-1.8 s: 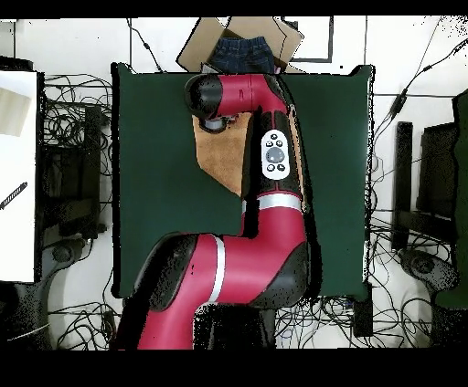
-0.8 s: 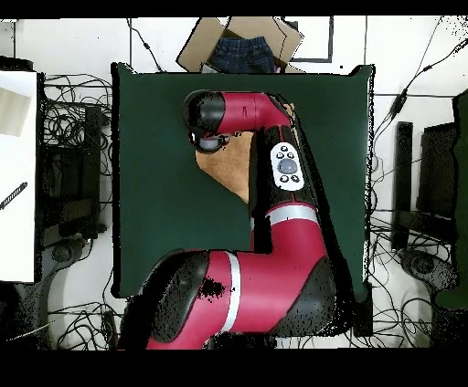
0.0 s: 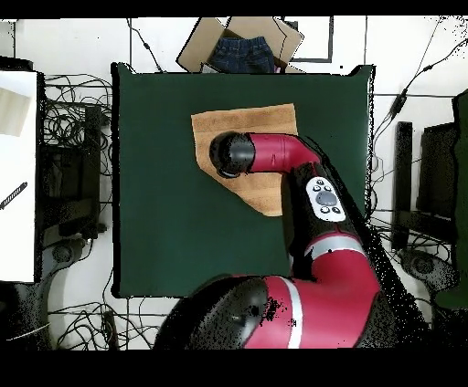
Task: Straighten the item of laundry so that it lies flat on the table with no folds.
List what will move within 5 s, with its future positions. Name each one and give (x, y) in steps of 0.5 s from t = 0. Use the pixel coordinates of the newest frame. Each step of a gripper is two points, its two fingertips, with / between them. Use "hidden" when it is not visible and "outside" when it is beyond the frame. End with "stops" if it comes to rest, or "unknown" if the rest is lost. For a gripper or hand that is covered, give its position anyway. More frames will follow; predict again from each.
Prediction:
gripper: (227, 148)/(241, 148) (230, 164)/(243, 164) (226, 170)/(239, 170) (220, 171)/(234, 171) (227, 176)/(240, 176) (236, 176)/(250, 176) (240, 178)/(254, 178) (243, 179)/(256, 179) (255, 184)/(268, 185) (248, 185)/(261, 186) (248, 187)/(261, 187)

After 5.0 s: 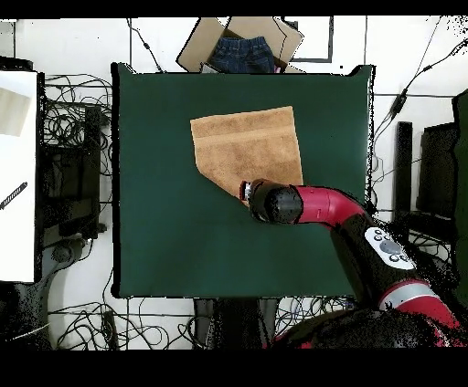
gripper: (247, 186)/(260, 187) (257, 190)/(271, 190) (262, 190)/(275, 190) (257, 191)/(271, 191) (253, 195)/(267, 195) (273, 201)/(286, 201) (285, 212)/(298, 213) (281, 218)/(293, 219) stops

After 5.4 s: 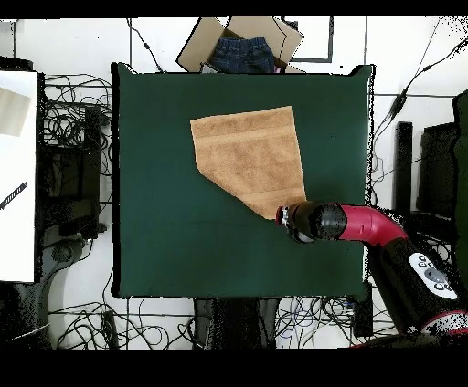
gripper: (286, 215)/(286, 215) (286, 215)/(286, 215) (288, 216)/(288, 216) (301, 217)/(301, 217) (314, 223)/(314, 223) (302, 215)/(302, 215) (275, 198)/(276, 198) (275, 200)/(289, 200) (277, 203)/(290, 203) (271, 203)/(284, 203) (269, 203)/(282, 203)

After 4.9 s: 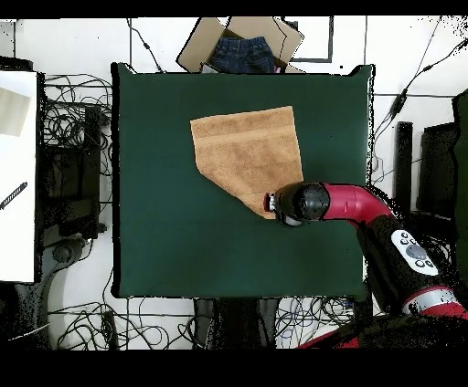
gripper: (269, 203)/(282, 203) (270, 202)/(282, 203) (270, 202)/(282, 203) (273, 202)/(285, 203) (282, 191)/(295, 191) (279, 182)/(293, 182) (273, 184)/(287, 183) (296, 186)/(309, 186) (302, 182)/(315, 181) (297, 180)/(309, 179) (296, 180)/(309, 179)

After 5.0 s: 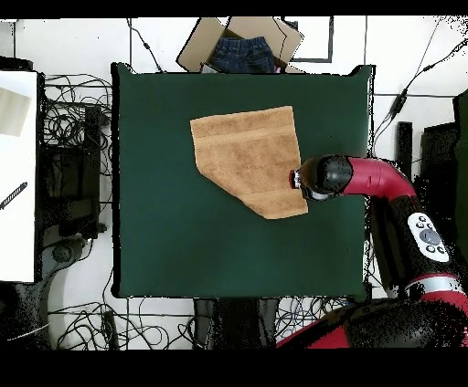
gripper: (297, 180)/(309, 179) (303, 179)/(303, 179) (303, 179)/(303, 179) (303, 179)/(303, 179) (304, 179)/(304, 179) (304, 179)/(304, 179) (305, 180)/(305, 180) (306, 179)/(306, 179) (327, 169)/(327, 169) (362, 157)/(362, 157) (374, 159)/(374, 159)

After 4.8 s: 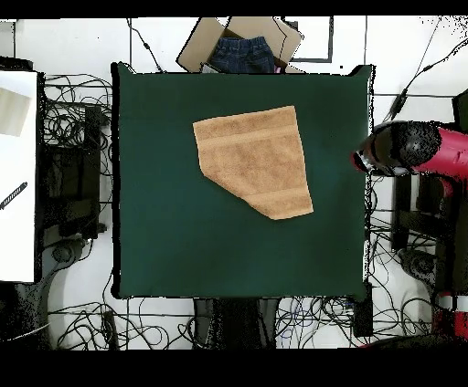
gripper: (366, 156)/(366, 156) (373, 160)/(373, 160) (370, 165)/(370, 165) (357, 177)/(357, 177) (314, 187)/(314, 187) (281, 201)/(281, 201) (272, 214)/(272, 214) (271, 218)/(271, 218) (273, 221)/(273, 221) (269, 229)/(269, 229) (260, 231)/(270, 228)

